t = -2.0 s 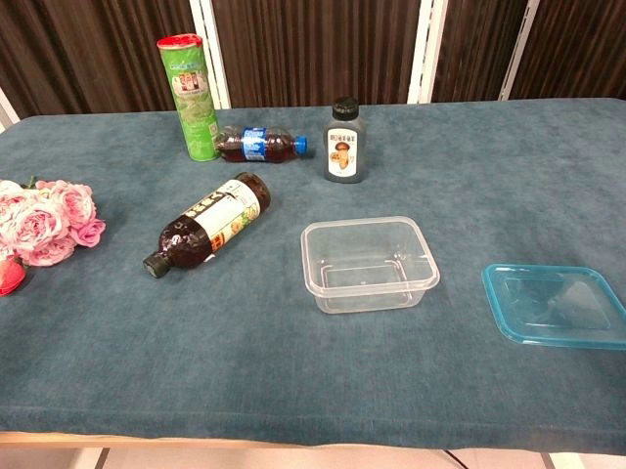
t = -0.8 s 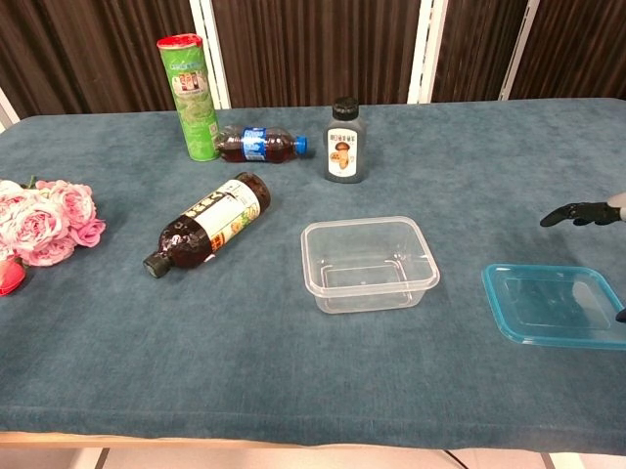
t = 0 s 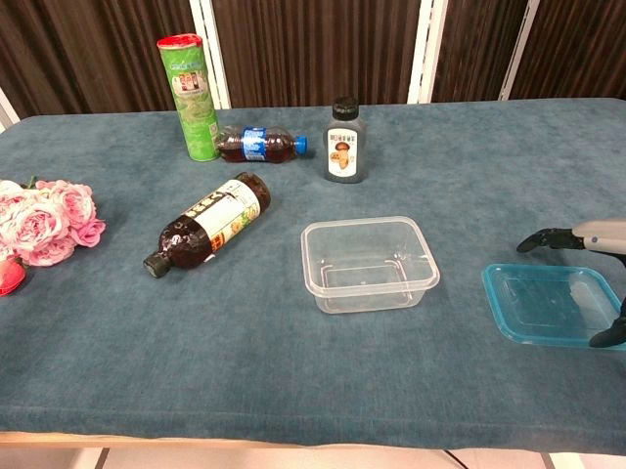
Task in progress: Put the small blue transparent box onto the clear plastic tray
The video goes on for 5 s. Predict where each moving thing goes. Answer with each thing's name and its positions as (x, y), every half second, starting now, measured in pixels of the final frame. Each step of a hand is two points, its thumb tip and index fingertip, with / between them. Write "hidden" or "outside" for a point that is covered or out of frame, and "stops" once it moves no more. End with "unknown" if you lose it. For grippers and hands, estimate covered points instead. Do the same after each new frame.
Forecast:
blue transparent lid: (558, 306) (558, 306) (558, 306) (558, 306) (557, 303) (552, 298) (546, 289) (533, 259) (468, 217) (388, 215) (365, 229)
five-fingered robot hand: (590, 343)/(517, 250) (583, 347)/(514, 253) (580, 351)/(513, 258) (578, 353)/(513, 261) (577, 351)/(513, 260) (570, 342)/(513, 257) (564, 332)/(511, 247) (549, 304)/(502, 216) (487, 266)/(437, 169) (408, 265)/(384, 187) (381, 275)/(403, 231)

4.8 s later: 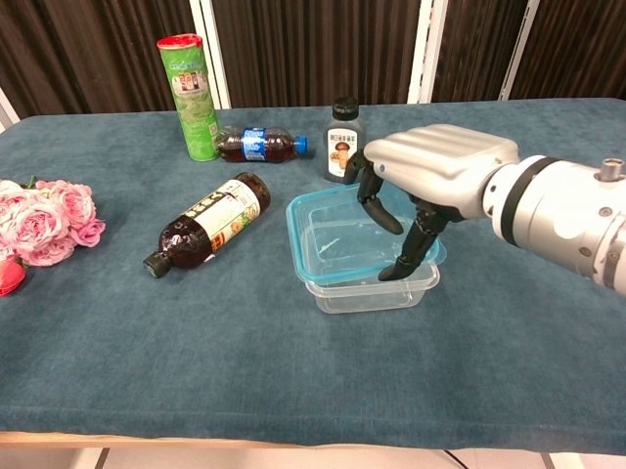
blue transparent lid: (362, 232) (370, 226) (375, 232) (376, 241) (374, 243) (372, 243) (371, 246) (371, 247) (368, 250) (360, 255) (360, 256)
five-fingered robot hand: (379, 278)/(400, 233) (384, 272)/(408, 228) (388, 277)/(413, 234) (388, 285)/(413, 245) (385, 287)/(411, 248) (382, 287)/(409, 248) (381, 289)/(408, 250) (383, 291)/(410, 252) (380, 293)/(406, 254) (371, 297)/(396, 258) (370, 298)/(395, 260)

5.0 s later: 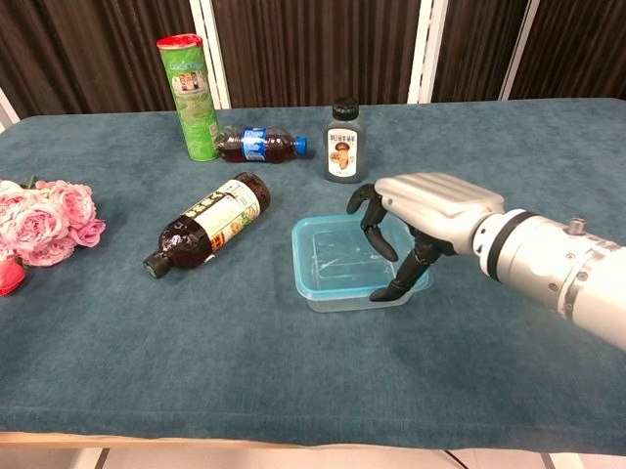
five-fingered robot hand: (370, 298)/(395, 260) (371, 298)/(397, 261) (372, 297)/(399, 261) (373, 297)/(400, 261) (373, 296)/(391, 261) (374, 298)/(379, 261) (379, 300)/(378, 262) (385, 294)/(359, 228) (406, 281)/(368, 210) (431, 272)/(398, 220) (426, 277)/(395, 229)

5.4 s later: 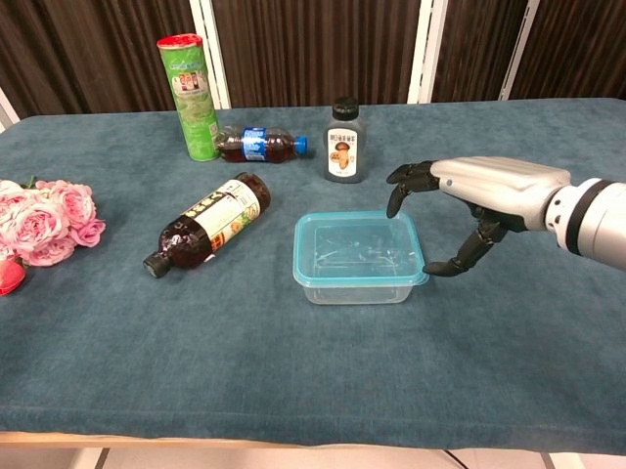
five-fingered robot hand: (423, 270)/(389, 217) (410, 267)/(373, 207) (406, 253)/(374, 205) (387, 259)/(363, 221) (384, 254)/(363, 224) (389, 256)/(367, 223) stops

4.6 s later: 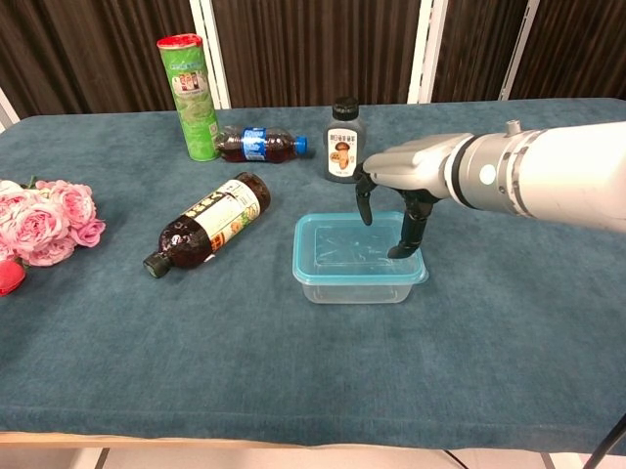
five-fingered robot hand: (388, 255)/(368, 225) (390, 254)/(369, 225) (389, 248)/(370, 226) (394, 250)/(369, 214) (392, 244)/(364, 197) (367, 251)/(338, 204) (352, 269)/(328, 223) (353, 269)/(335, 231) (354, 273)/(335, 234) (381, 246)/(356, 199) (400, 251)/(373, 206)

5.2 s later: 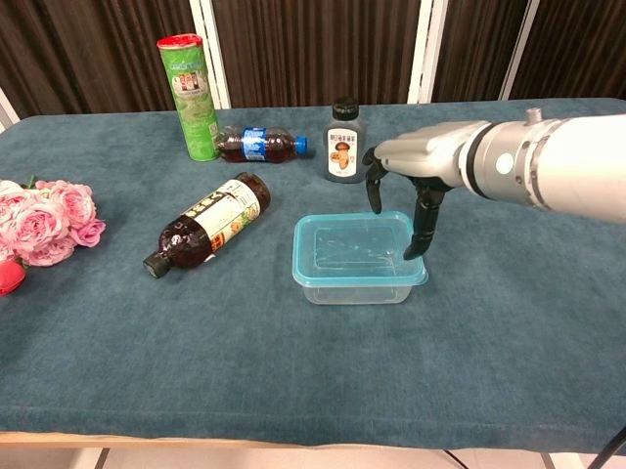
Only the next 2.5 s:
five-fingered robot hand: (405, 257)/(378, 213) (400, 255)/(380, 223) (405, 254)/(386, 224) (397, 241)/(381, 224) (393, 238)/(379, 226) (404, 220)/(379, 175)

